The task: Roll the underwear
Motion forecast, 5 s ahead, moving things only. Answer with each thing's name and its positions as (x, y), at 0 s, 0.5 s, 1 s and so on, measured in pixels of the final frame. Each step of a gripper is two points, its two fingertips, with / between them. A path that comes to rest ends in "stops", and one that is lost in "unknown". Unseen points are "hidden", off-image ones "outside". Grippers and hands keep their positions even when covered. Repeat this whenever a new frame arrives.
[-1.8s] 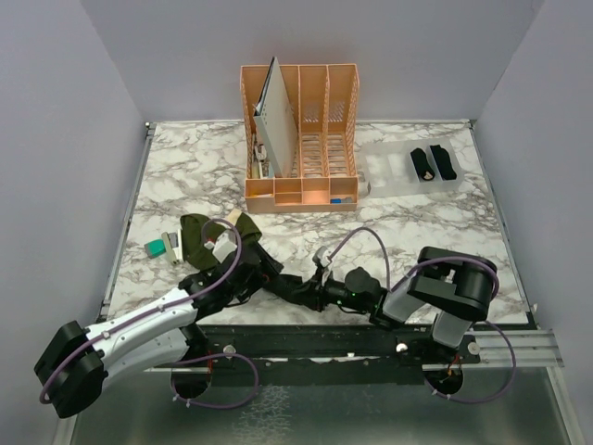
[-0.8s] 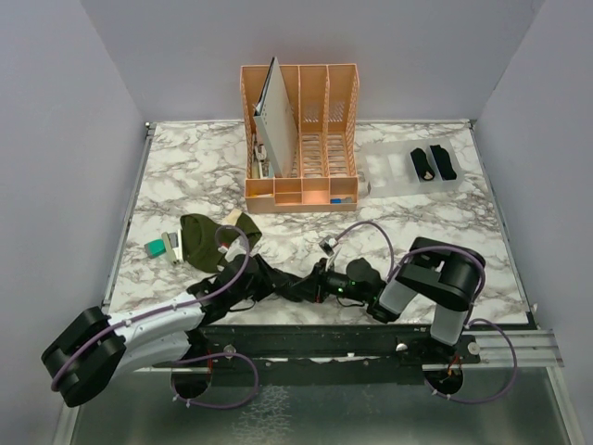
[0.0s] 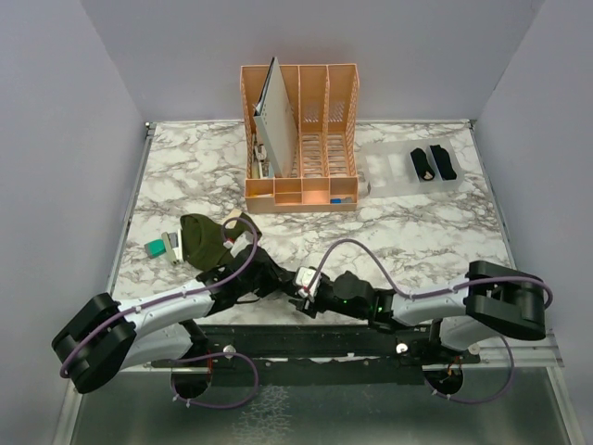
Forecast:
black underwear: (288, 283) (290, 282) (290, 283) (293, 289) (295, 290) (294, 285) (289, 280) (284, 276) (292, 265) (333, 224) (393, 173)
robot's left gripper: (283, 282)/(290, 277) (283, 283)/(290, 278) (275, 289)/(294, 276) (274, 289)/(293, 276) (283, 282)/(290, 277) (286, 279)/(294, 274) (286, 279)/(294, 274) (280, 282)/(293, 272) (267, 272)/(287, 255) (255, 270)/(276, 253) (252, 270)/(276, 256)
robot's right gripper: (289, 299)/(296, 279) (285, 296)/(292, 279) (292, 291)/(294, 288) (294, 289)/(295, 288) (295, 290)/(298, 287) (287, 303)/(302, 277) (284, 294)/(297, 273) (284, 291)/(293, 279) (299, 279)/(307, 272) (336, 236)/(346, 232) (394, 177)/(405, 176)

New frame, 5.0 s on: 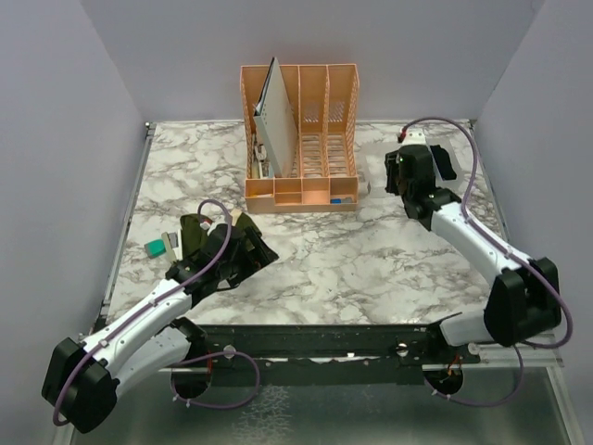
olive green underwear with cream waistband: (219, 239) (219, 239) (219, 239) (219, 239) (219, 239) (219, 239) (219, 240) (221, 241) (249, 261) (277, 282) (290, 290)
robot's left gripper: (252, 270)/(276, 256) (251, 270)/(275, 256) (251, 272)/(275, 257) (250, 275)/(274, 260) (250, 279)/(274, 265) (250, 281)/(274, 267) (233, 263)/(260, 249) (198, 261)/(222, 240) (216, 267)/(222, 262) (281, 285)/(281, 285) (316, 303)/(343, 300)
robot's right gripper: (393, 177)/(404, 176) (399, 167)/(409, 165) (398, 168)/(407, 165) (395, 170)/(407, 167) (392, 153)/(410, 149) (395, 157)/(402, 156) (388, 160)/(403, 158) (372, 180)/(384, 182) (370, 217)/(376, 219) (369, 231)/(375, 234) (365, 238)/(374, 242)

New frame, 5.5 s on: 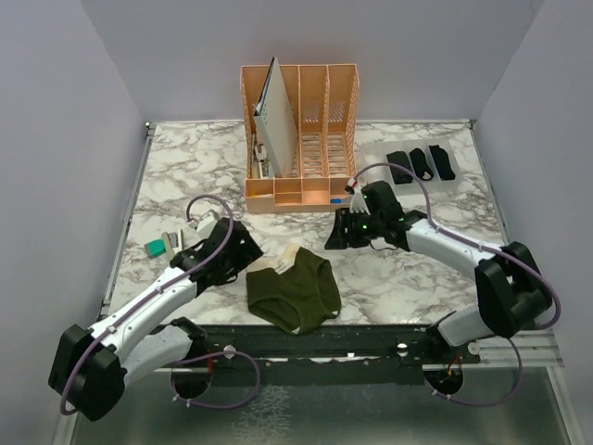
olive green underwear with cream waistband: (293, 288) (293, 288) (293, 288) (297, 284) (305, 272) (317, 264) (324, 261) (323, 261) (322, 264) (320, 272) (320, 272)
robot's left gripper: (235, 268)/(260, 251) (234, 281)/(252, 266) (248, 271)/(253, 267) (250, 268)/(250, 268) (256, 247)/(256, 247) (263, 236)/(270, 235) (258, 231)/(278, 226) (288, 263)/(302, 261) (276, 271)/(291, 268) (273, 263)/(297, 260) (250, 286)/(272, 275)
robot's right gripper: (326, 246)/(339, 245) (298, 251)/(310, 245) (296, 247)/(302, 244) (312, 240)/(313, 240) (352, 231)/(352, 231) (357, 224)/(358, 224) (357, 215)/(371, 215) (342, 255)/(349, 255) (350, 273)/(357, 273) (340, 257)/(352, 258) (308, 245)/(319, 245)

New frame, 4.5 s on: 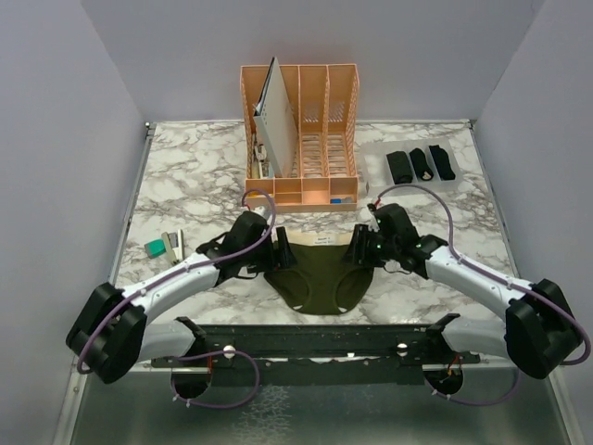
olive green underwear with cream waistband: (320, 272) (320, 272) (320, 272) (319, 272) (319, 273) (318, 273) (317, 273) (316, 273) (319, 272) (323, 272) (332, 272)
robot's left gripper: (273, 265)/(296, 262) (251, 286)/(272, 275) (252, 275)/(267, 267) (267, 269)/(274, 265) (266, 273)/(268, 272) (266, 273)/(268, 272) (267, 273)/(268, 272) (264, 271)/(265, 270) (273, 262)/(274, 262) (304, 264)/(304, 263) (338, 265)/(339, 264)
robot's right gripper: (341, 260)/(353, 262) (312, 245)/(323, 245) (291, 244)/(303, 241) (280, 240)/(293, 237) (269, 240)/(282, 236) (267, 243)/(277, 240) (271, 242)/(276, 240) (273, 242)/(273, 242) (283, 229)/(283, 229) (303, 223)/(303, 223) (320, 227)/(320, 227)

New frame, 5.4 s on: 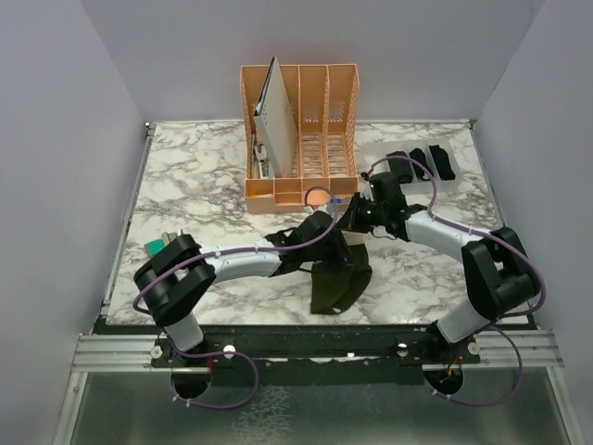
olive green underwear with cream waistband: (340, 273) (348, 278) stops
robot's left gripper: (354, 263)/(355, 263) (373, 274)/(374, 274) (371, 285)/(384, 282) (362, 277)/(385, 278) (313, 253)/(339, 251) (304, 250)/(330, 247) (319, 248)/(336, 246) (329, 248)/(336, 247) (333, 241)/(339, 241) (312, 241)/(334, 241) (320, 281)/(343, 286)
robot's right gripper: (337, 227)/(337, 227) (353, 234)/(353, 234) (363, 239)/(367, 240) (363, 228)/(374, 230) (350, 257)/(359, 260) (343, 272)/(348, 273) (335, 290)/(339, 290) (336, 302)/(338, 302) (336, 308)/(339, 309) (358, 257)/(364, 258) (368, 242)/(379, 245)

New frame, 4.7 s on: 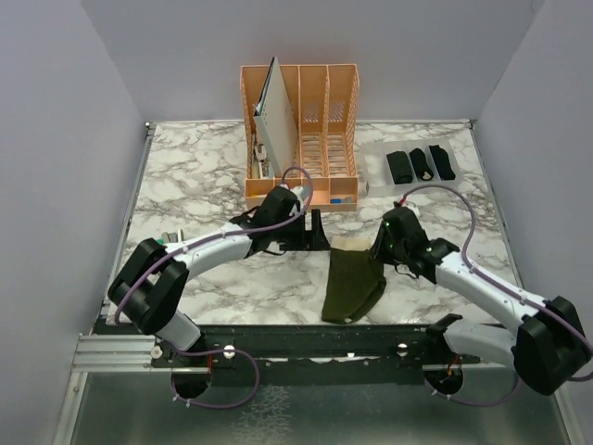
olive green underwear with cream waistband: (353, 278) (353, 279) (355, 278) (359, 275) (361, 275) (349, 274) (331, 272) (324, 272) stops
robot's left gripper: (307, 248)/(329, 247) (319, 284)/(342, 289) (318, 291)/(341, 295) (323, 293)/(345, 298) (324, 295)/(342, 299) (325, 300)/(325, 300) (285, 287)/(290, 287) (291, 276)/(313, 279) (334, 280)/(347, 286) (340, 278)/(351, 283) (340, 282)/(342, 282)
robot's right gripper: (370, 252)/(377, 253) (363, 244)/(374, 247) (369, 241)/(371, 241) (383, 252)/(388, 254) (386, 250)/(390, 252) (378, 251)/(382, 252) (352, 252)/(356, 253) stops

